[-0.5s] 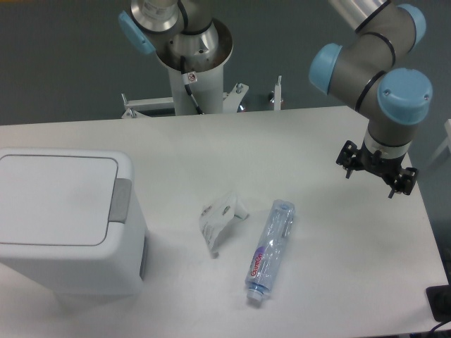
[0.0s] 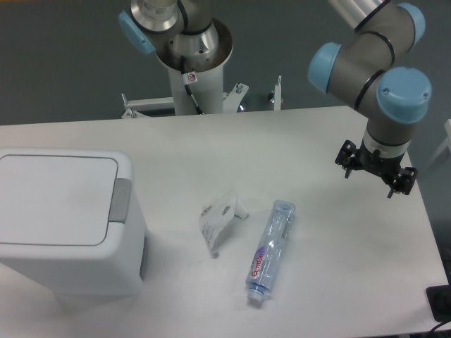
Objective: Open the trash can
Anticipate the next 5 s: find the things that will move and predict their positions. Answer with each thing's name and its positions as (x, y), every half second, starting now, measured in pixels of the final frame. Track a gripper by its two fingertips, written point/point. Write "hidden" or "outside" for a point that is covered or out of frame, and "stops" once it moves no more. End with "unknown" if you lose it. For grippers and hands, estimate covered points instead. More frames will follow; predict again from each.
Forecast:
white trash can lid: (56, 200) (56, 200) (56, 200) (56, 200) (56, 200) (56, 200) (56, 200) (56, 200) (56, 200) (50, 197) (4, 177)
gripper: (386, 197)/(346, 179) (383, 197)/(342, 181) (369, 204)/(327, 191) (332, 224)/(286, 215) (298, 228)/(249, 219) (224, 237)/(172, 223) (179, 225)/(125, 211) (174, 218)/(122, 204) (172, 218)/(119, 204) (174, 224)/(120, 210) (174, 226)/(121, 213)

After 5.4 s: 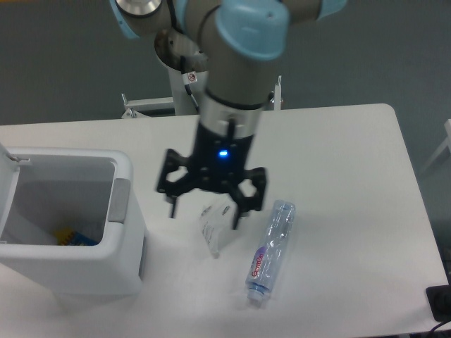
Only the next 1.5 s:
gripper: (202, 229)/(145, 217) (332, 220)/(277, 213) (393, 209)/(345, 198) (402, 202)/(358, 187)

